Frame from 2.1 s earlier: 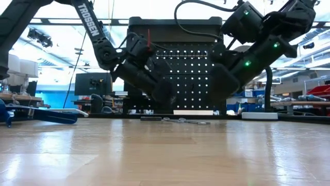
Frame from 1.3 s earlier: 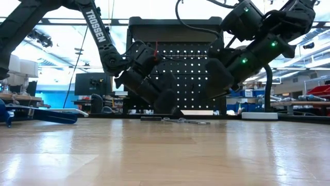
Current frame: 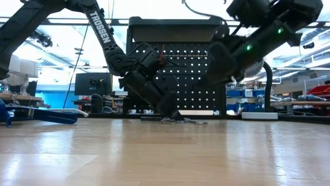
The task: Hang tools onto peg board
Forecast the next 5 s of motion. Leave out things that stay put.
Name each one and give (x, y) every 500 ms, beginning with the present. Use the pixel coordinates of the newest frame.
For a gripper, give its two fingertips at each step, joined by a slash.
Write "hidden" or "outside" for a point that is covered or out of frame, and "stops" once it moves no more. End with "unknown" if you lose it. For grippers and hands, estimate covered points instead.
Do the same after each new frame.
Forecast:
robot's left gripper: (183, 121)/(183, 121) (183, 103)/(183, 103) (186, 105)/(186, 105) (190, 108)/(190, 108) (190, 114)/(190, 114) (188, 109)/(188, 109) (188, 100)/(188, 100) (185, 101)/(185, 101) (184, 117)/(184, 117) (187, 116)/(187, 116) (192, 116)/(192, 116)
robot's right gripper: (198, 83)/(203, 85) (203, 71)/(207, 74) stops

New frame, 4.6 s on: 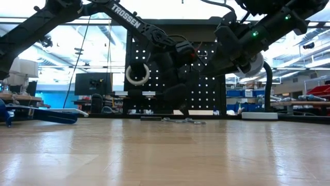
large silver combination wrench: (195, 122) (200, 119) (200, 120) (200, 122) (200, 121) (201, 119) (201, 118) (201, 118) (201, 118) (201, 119) (200, 120)
robot's left gripper: (188, 115)/(188, 115) (191, 119)/(191, 119) (193, 119)/(193, 119) (193, 110)/(193, 110) (189, 116)/(189, 116) (187, 121)/(187, 121) (186, 123)/(186, 123) (187, 124)/(187, 124) (187, 124)/(187, 124) (187, 124)/(187, 124) (183, 99)/(183, 99)
robot's right gripper: (204, 72)/(209, 76) (204, 72)/(209, 75) (207, 88)/(212, 90) (206, 86)/(212, 87) (206, 86)/(212, 87) (207, 88)/(213, 90) (210, 104)/(216, 103) (208, 108)/(215, 107) (204, 122)/(210, 119) (206, 122)/(209, 120) (206, 114)/(207, 113)

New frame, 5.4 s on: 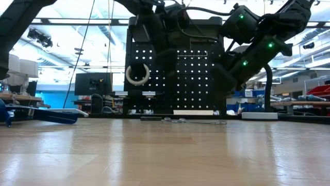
robot's left gripper: (177, 83)/(177, 83) (175, 102)/(175, 102) (176, 96)/(176, 96) (175, 99)/(175, 99) (179, 82)/(179, 82) (181, 73)/(181, 73) (160, 78)/(160, 78) (148, 91)/(148, 91) (147, 93)/(147, 93) (152, 85)/(152, 85) (173, 96)/(173, 96)
robot's right gripper: (206, 103)/(207, 102) (211, 111)/(215, 110) (216, 118)/(219, 116) (223, 125)/(224, 123) (208, 108)/(209, 107) (196, 95)/(200, 95) (189, 107)/(194, 106) (186, 124)/(190, 123) (191, 124)/(191, 122) (179, 103)/(180, 104) (216, 102)/(215, 100)

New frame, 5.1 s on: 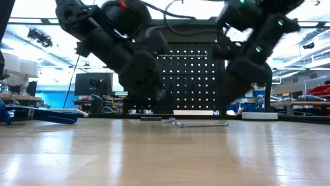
robot's left gripper: (176, 104)/(176, 104) (182, 123)/(182, 123) (182, 126)/(182, 126) (181, 127)/(181, 127) (180, 128)/(180, 128) (180, 128)/(180, 128) (181, 125)/(181, 125) (175, 130)/(175, 130) stops
robot's right gripper: (223, 109)/(222, 107) (224, 101)/(222, 99) (225, 95)/(221, 93) (229, 117)/(224, 112) (221, 128)/(216, 121) (224, 130)/(221, 128) (221, 125)/(221, 125) (226, 112)/(222, 111) (234, 125)/(225, 122) (231, 129)/(224, 125) (229, 128)/(226, 126)

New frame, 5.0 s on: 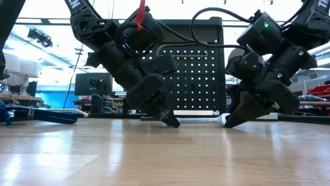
large silver combination wrench: (200, 120) (198, 120) (196, 113) (196, 95) (196, 74) (195, 70) (198, 70) (208, 73) (218, 75) (219, 71) (195, 54)
robot's left gripper: (174, 132)/(174, 132) (175, 131)/(175, 131) (181, 104)/(182, 104) (188, 78)/(188, 78) (157, 58)/(158, 58) (141, 36)/(142, 36) (150, 39)/(150, 39) (151, 46)/(151, 46) stops
robot's right gripper: (229, 128)/(226, 126) (225, 125)/(225, 125) (222, 118)/(222, 118) (220, 101)/(220, 102) (211, 78)/(212, 78) (202, 76)/(203, 76) (203, 76)/(204, 77) (206, 74)/(207, 75) (223, 80)/(224, 81) (223, 80)/(224, 81) (198, 58)/(199, 59)

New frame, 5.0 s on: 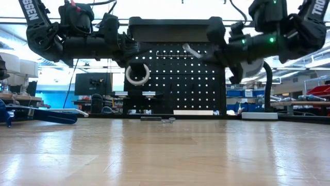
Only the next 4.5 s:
large silver combination wrench: (195, 54) (189, 25) (177, 21) (192, 59) (198, 74) (196, 80) (197, 84) (199, 88) (199, 92) (194, 100)
robot's left gripper: (151, 47)/(151, 47) (153, 35)/(153, 35) (153, 36)/(153, 36) (153, 37)/(153, 37) (153, 37)/(153, 37) (153, 37)/(153, 37) (154, 39)/(154, 39) (154, 39)/(154, 39) (154, 39)/(154, 39) (154, 42)/(154, 42)
robot's right gripper: (198, 58)/(199, 59) (193, 29)/(193, 30) (176, 31)/(177, 32) (194, 68)/(194, 69) (198, 79)/(198, 80) (194, 89)/(195, 90) (198, 88)/(198, 89) (198, 92)/(199, 93) (198, 94)/(199, 97) (202, 94)/(206, 103)

